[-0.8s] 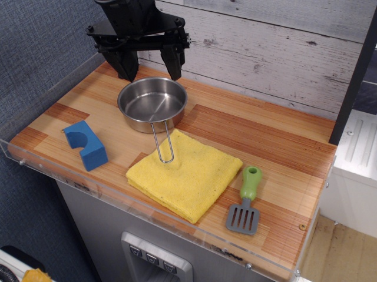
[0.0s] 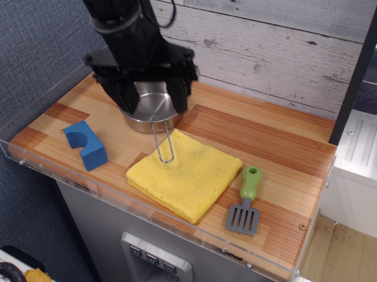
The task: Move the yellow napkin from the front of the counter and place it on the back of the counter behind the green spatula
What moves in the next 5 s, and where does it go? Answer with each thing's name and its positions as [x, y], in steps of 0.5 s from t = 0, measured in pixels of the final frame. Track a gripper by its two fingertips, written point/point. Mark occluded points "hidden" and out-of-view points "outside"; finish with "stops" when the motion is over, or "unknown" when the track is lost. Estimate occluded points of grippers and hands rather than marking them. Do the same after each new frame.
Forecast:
yellow napkin: [184, 175] [184, 175] [184, 175] [184, 175] [185, 174] [189, 171] [199, 159] [218, 135] [235, 121] [243, 117] [244, 125]
small steel pan: [153, 106] [153, 106] [153, 106] [153, 106] [153, 106] [152, 106] [151, 106] [155, 103] [163, 96] [166, 94] [166, 94]
black robot gripper: [131, 113]/[181, 113] [123, 153]/[174, 155] [122, 180]/[172, 184] [134, 183]/[181, 187] [144, 184]/[189, 188] [150, 181]/[194, 186] [161, 170]/[204, 175] [182, 148]/[223, 151] [201, 133]/[241, 135] [210, 128]/[249, 130] [211, 125]/[253, 126]

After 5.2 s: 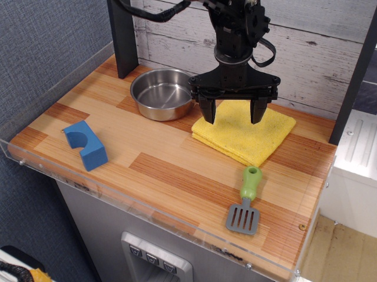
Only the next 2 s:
black robot gripper: [211, 124]/[255, 123] [208, 107]/[254, 105] [204, 55]/[256, 48] [193, 51]/[246, 47] [191, 50]/[244, 47]

